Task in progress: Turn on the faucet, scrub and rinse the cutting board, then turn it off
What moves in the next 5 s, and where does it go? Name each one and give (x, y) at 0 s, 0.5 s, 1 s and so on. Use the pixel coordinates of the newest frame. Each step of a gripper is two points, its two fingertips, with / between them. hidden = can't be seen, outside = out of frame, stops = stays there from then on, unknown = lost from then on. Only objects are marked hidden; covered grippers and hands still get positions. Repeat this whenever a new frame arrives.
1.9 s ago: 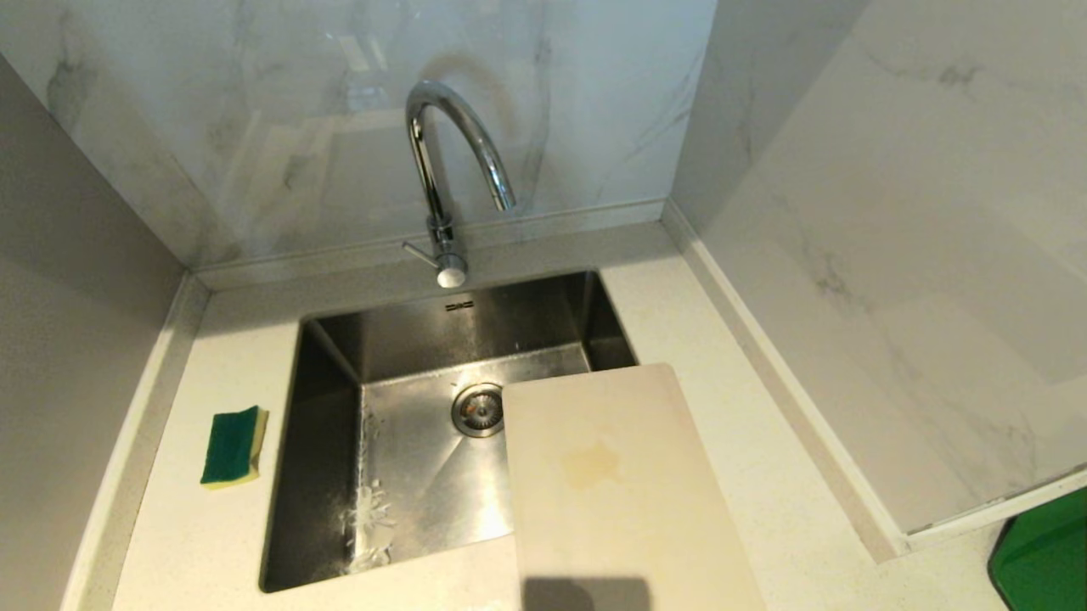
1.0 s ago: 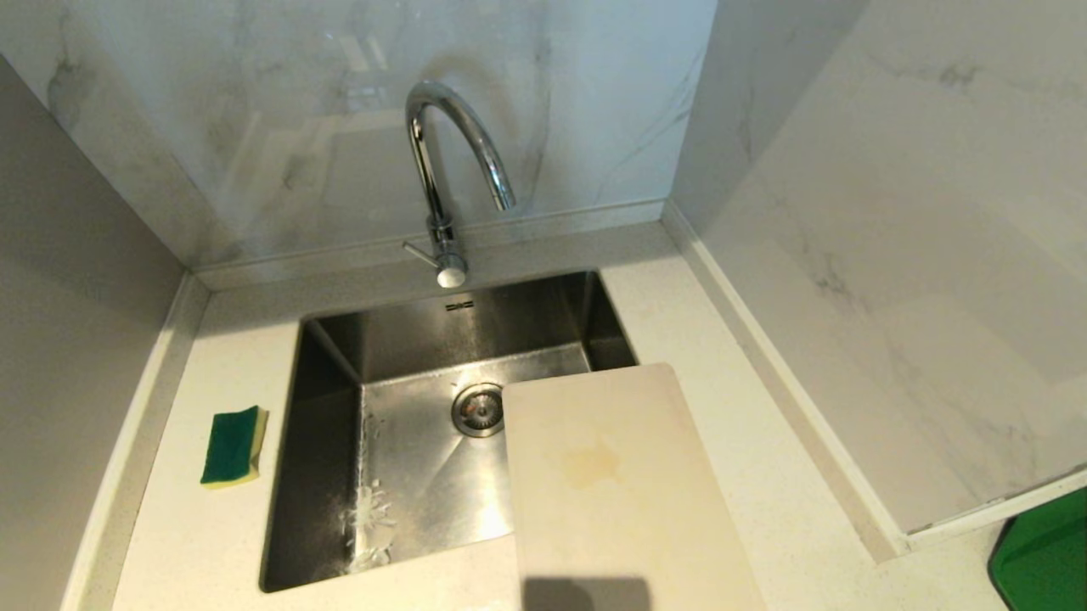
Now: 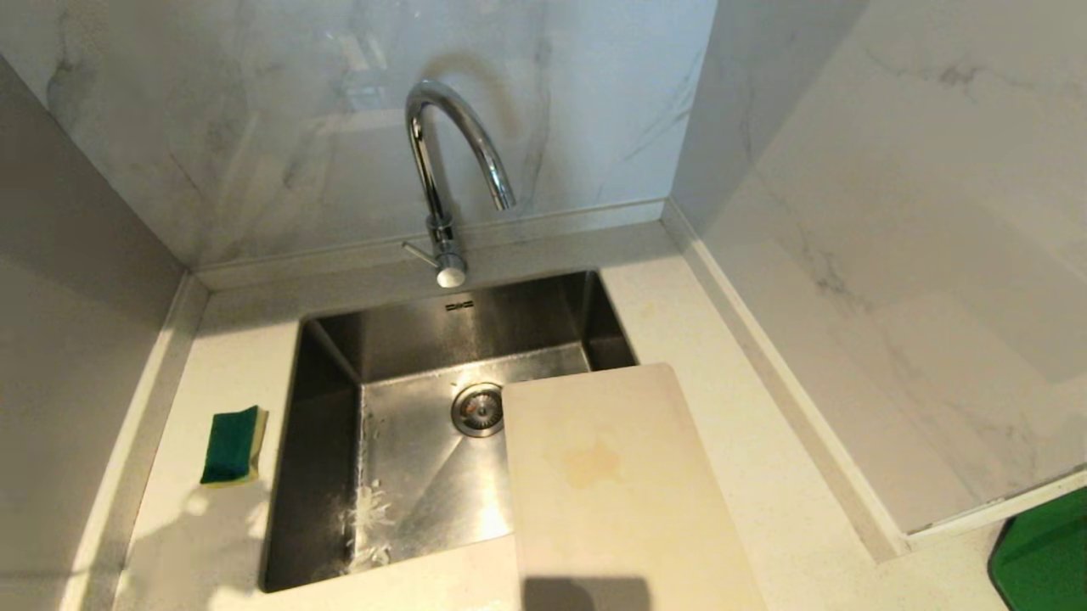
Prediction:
robot's left gripper: outside (109, 209)/(111, 208) (259, 252)/(260, 251) (308, 275)/(309, 274) (339, 253)/(340, 253) (357, 237)/(358, 237) (372, 234)/(373, 234) (395, 239)/(396, 239) (399, 243)/(400, 243) (403, 252)/(404, 252) (411, 273)/(412, 273)

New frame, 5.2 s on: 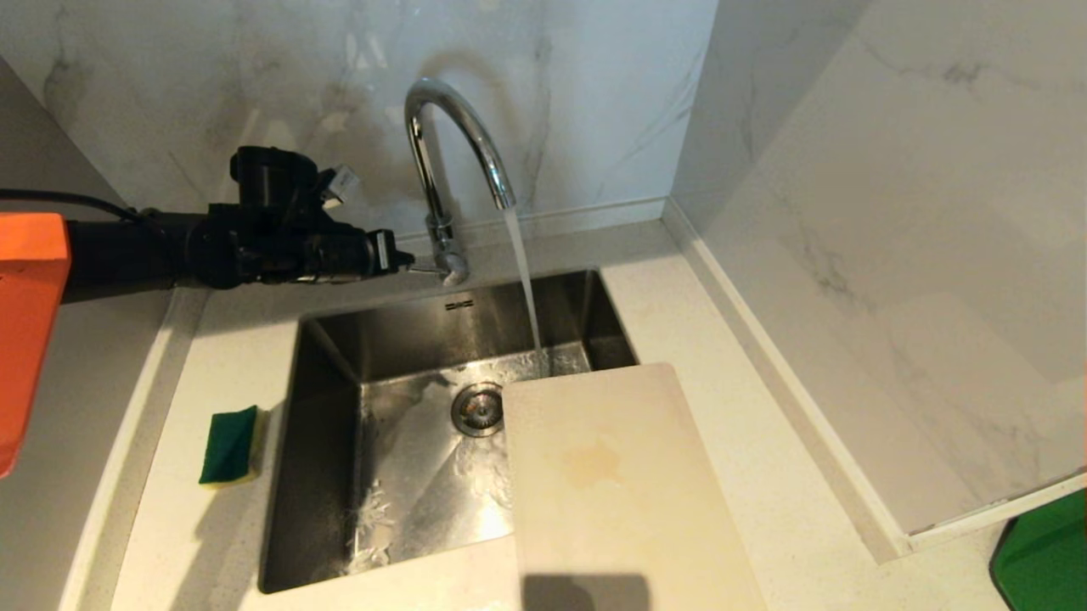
robot's left gripper: (410, 272)/(411, 272) (374, 265)/(375, 265) (281, 324)/(282, 324) (178, 434)/(187, 435) (135, 470)/(197, 469) (166, 482)/(243, 470) (179, 491)/(260, 477) (179, 485)/(262, 469) (185, 482)/(266, 465) (195, 481)/(267, 464) (231, 477)/(244, 474)

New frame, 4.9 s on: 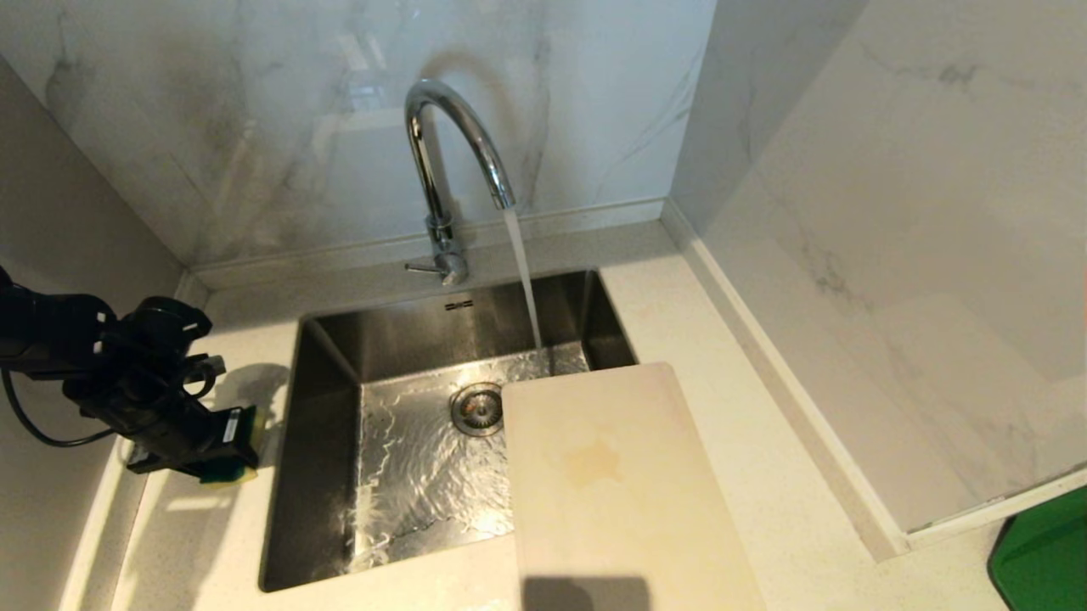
green and yellow sponge: (231, 446) (217, 418) (202, 389) (129, 329) hidden hidden hidden hidden hidden hidden hidden
robot's left gripper: (216, 480)/(254, 470) (234, 469)/(236, 468) (207, 422)/(209, 421) (138, 369)/(140, 369) outside outside outside outside outside stops

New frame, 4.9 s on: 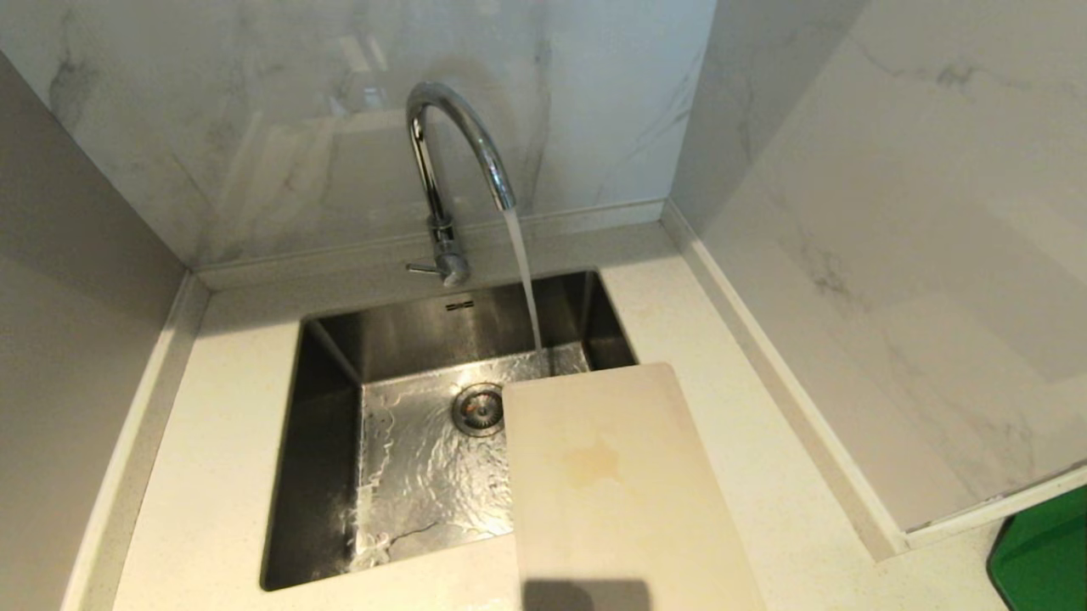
chrome faucet handle: (437, 270) (437, 270) (444, 247) (452, 222) (457, 206) stops
beige cutting board: (622, 516) (622, 516) (619, 477) (617, 436) (615, 406) stops
robot's right gripper: outside outside outside outside outside outside (941, 461)/(949, 469) (753, 452)/(794, 521) (698, 469)/(751, 550) (681, 480)/(738, 565) (670, 491)/(730, 577)

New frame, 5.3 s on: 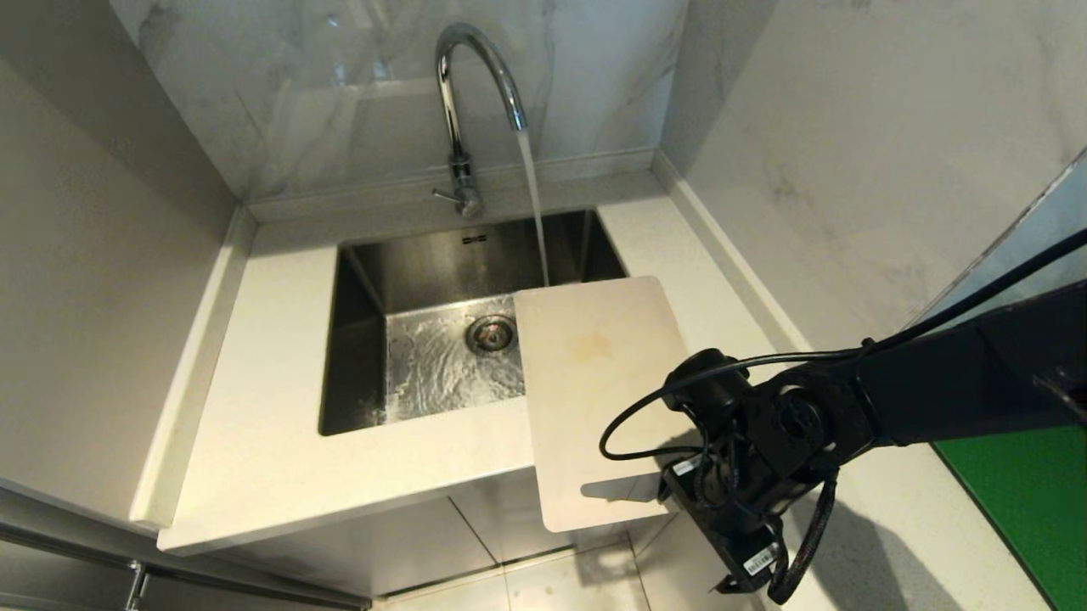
beige cutting board: (615, 399) (615, 399) (615, 399) (615, 406) (615, 421) (607, 423) (611, 414) (631, 385) (668, 328) (704, 272) (739, 259)
robot's right gripper: (664, 497)/(724, 582) (655, 499)/(714, 582) (643, 495)/(699, 575) (647, 511)/(685, 565) (658, 532)/(667, 544) (661, 520)/(669, 532) (692, 462)/(702, 475) (736, 375)/(743, 385) (771, 270)/(776, 277) (796, 175)/(801, 183) (837, 98)/(842, 107)

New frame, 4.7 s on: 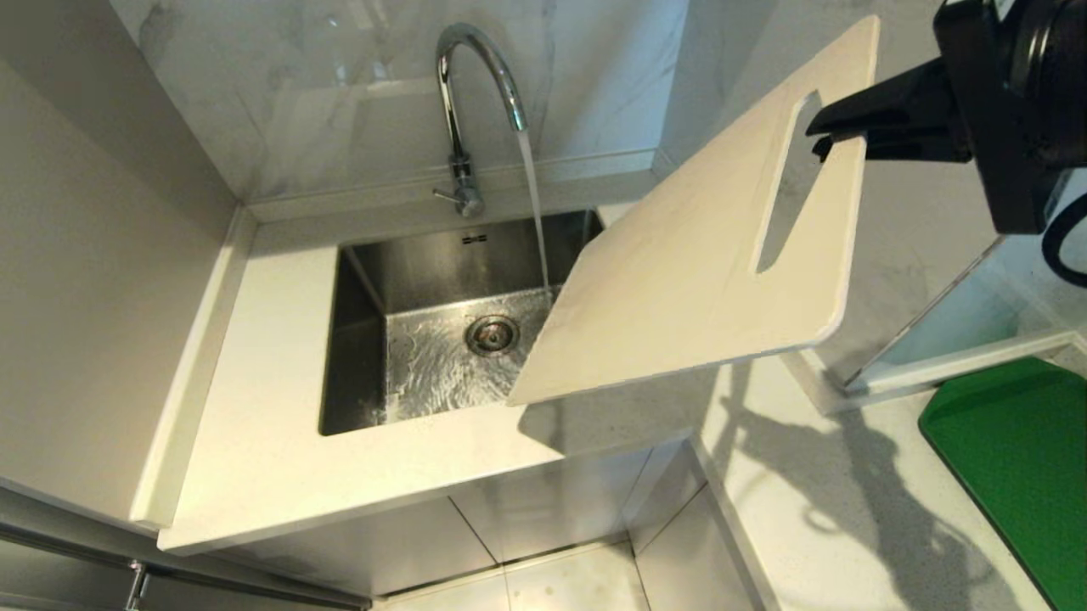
chrome faucet handle: (459, 202) (459, 202) (459, 202) (455, 217) (451, 231) (446, 249) (442, 263) (440, 267) stops
beige cutting board: (717, 253) (750, 262) (783, 272) (808, 277) (833, 282) (851, 283) (846, 285) (825, 300) (797, 298) (686, 275) (600, 285)
robot's right gripper: (812, 134)/(816, 143) (842, 123)/(848, 131) (855, 131)/(862, 136) (893, 117)/(900, 122) (921, 100)/(928, 106) (936, 91)/(943, 97) (929, 100)/(935, 106) (895, 109)/(902, 115) (881, 121)/(887, 127) (751, 139)/(756, 145) (663, 190)/(667, 194)

